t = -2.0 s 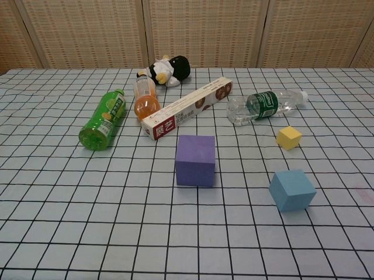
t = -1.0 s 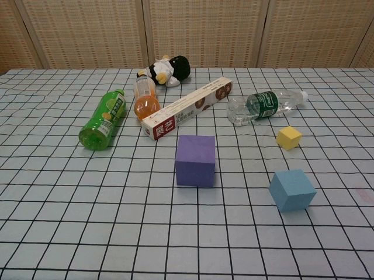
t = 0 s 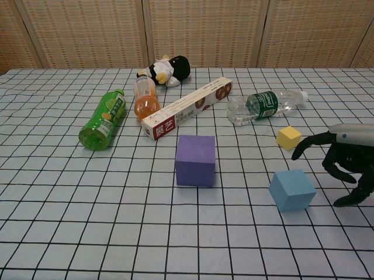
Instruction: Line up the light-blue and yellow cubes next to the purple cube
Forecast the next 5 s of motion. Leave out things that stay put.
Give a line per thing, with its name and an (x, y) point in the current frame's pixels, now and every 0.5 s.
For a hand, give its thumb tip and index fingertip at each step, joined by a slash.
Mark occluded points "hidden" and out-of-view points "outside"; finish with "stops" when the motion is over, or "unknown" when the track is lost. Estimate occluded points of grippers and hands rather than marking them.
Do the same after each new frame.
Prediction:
light-blue cube: (292, 190) (292, 190) (291, 190) (289, 187) (286, 180) (272, 171) (251, 166) (244, 167) (241, 166) (239, 167) (237, 167)
robot hand: (335, 204)/(293, 158) (321, 210)/(285, 169) (307, 211)/(277, 173) (299, 204)/(276, 170) (293, 196)/(279, 163) (276, 187)/(268, 155) (254, 180)/(250, 151) (247, 182)/(243, 152) (243, 181)/(241, 152) (241, 181)/(239, 152) (247, 182)/(236, 138)

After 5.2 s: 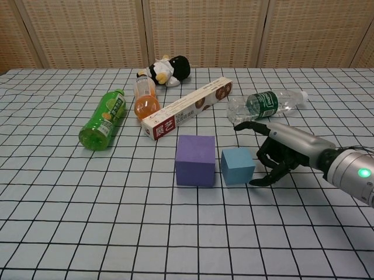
light-blue cube: (237, 166) (237, 166) (237, 166) (237, 166) (237, 166) (234, 166) (230, 165) (229, 165) (227, 165) stops
robot hand: (251, 183)/(235, 129) (279, 160)/(261, 141) (285, 151)/(266, 158) (279, 154)/(259, 166) (276, 157)/(255, 168) (271, 158)/(251, 168) (266, 157)/(246, 168) (263, 155)/(244, 165) (261, 155)/(242, 165) (261, 155)/(241, 165) (275, 134)/(252, 141)

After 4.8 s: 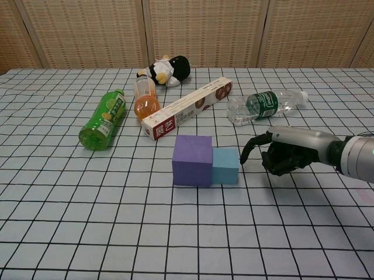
yellow cube: hidden (289, 138) (289, 138) (289, 138) (289, 138) (289, 138) (289, 138) (289, 140) (280, 151) (269, 167) (265, 171)
robot hand: (264, 153)/(242, 163) (291, 104)/(268, 108) (293, 121)/(276, 109) (297, 146)/(284, 116) (297, 147)/(289, 127) (295, 146)/(287, 125) (294, 146)/(286, 126) (292, 147)/(289, 128) (282, 158)/(280, 138) (272, 175)/(268, 154) (268, 179)/(264, 157)

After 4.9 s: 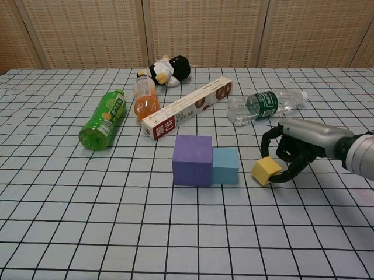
yellow cube: (266, 171) (258, 169) (253, 164) (250, 166) (248, 167) (247, 167) (247, 167) (247, 167) (247, 167) (244, 167) (241, 168)
robot hand: (270, 179)/(265, 157) (261, 177)/(258, 156) (255, 172)/(254, 151) (251, 174)/(249, 153) (252, 175)/(245, 148) (263, 165)/(248, 140) (275, 153)/(259, 152) (278, 155)/(261, 165) (275, 158)/(258, 168) (272, 161)/(255, 171) (269, 164)/(251, 175)

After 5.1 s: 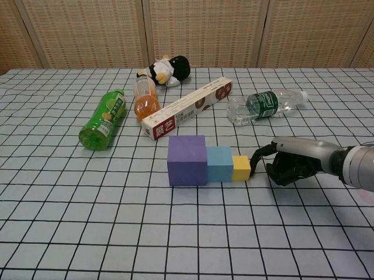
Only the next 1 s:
robot hand: (268, 165)/(251, 176) (265, 167)/(247, 177) (297, 160)/(280, 144)

